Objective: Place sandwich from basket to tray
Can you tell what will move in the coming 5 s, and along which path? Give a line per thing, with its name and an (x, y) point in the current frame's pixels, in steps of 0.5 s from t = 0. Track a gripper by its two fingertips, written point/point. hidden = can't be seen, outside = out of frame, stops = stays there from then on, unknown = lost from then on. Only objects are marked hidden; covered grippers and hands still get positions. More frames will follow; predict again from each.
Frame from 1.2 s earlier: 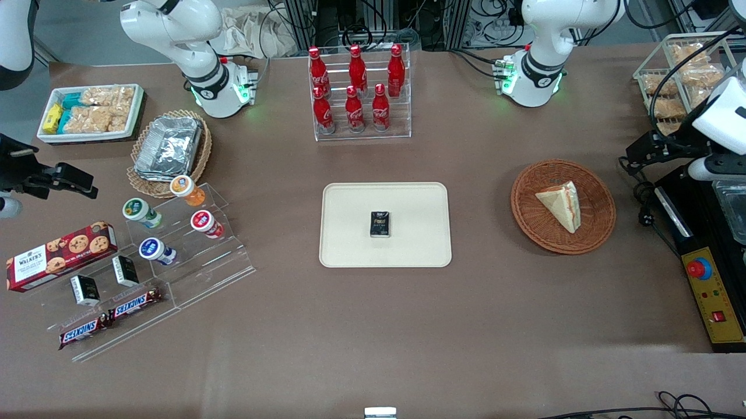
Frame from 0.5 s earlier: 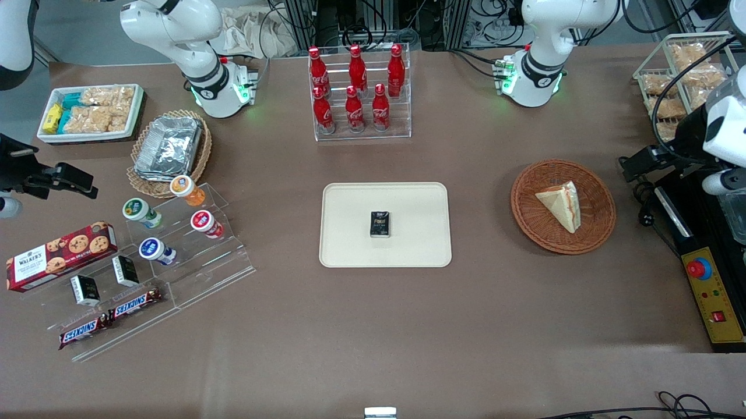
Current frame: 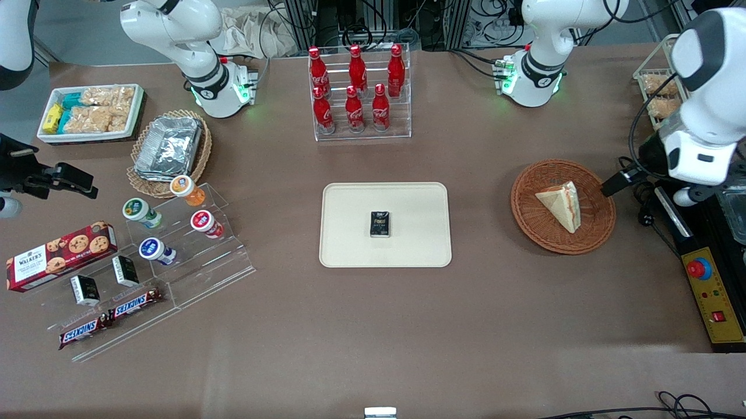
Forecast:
triangular sandwich: (562, 205) (562, 205) (562, 205) (562, 205) (562, 205) (570, 204) (593, 186) (557, 171) (490, 185) (450, 215) (436, 228)
gripper: (604, 195)/(635, 175) (585, 199)/(607, 178) (566, 207)/(585, 187) (555, 210)/(573, 191) (556, 207)/(565, 198) (562, 202)/(567, 197) (591, 180)/(599, 175) (550, 154)/(561, 151) (480, 166)/(490, 166) (443, 198)/(452, 199) (433, 214)/(441, 214)

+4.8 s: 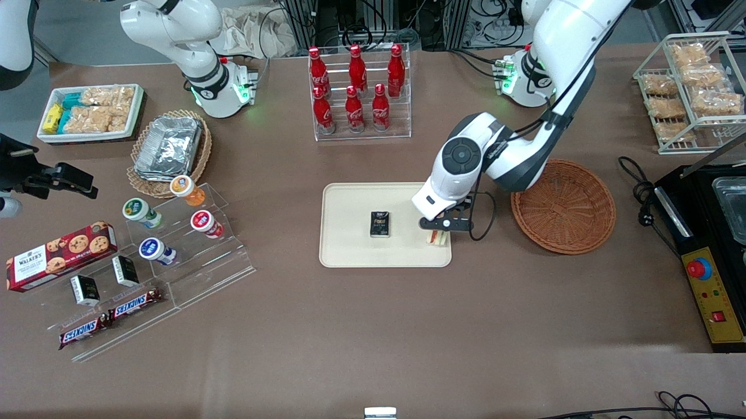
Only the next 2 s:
gripper: (436, 210)/(444, 211) (429, 216)/(437, 216) (423, 218)/(444, 219) (419, 221)/(450, 221) (439, 218)/(478, 211)

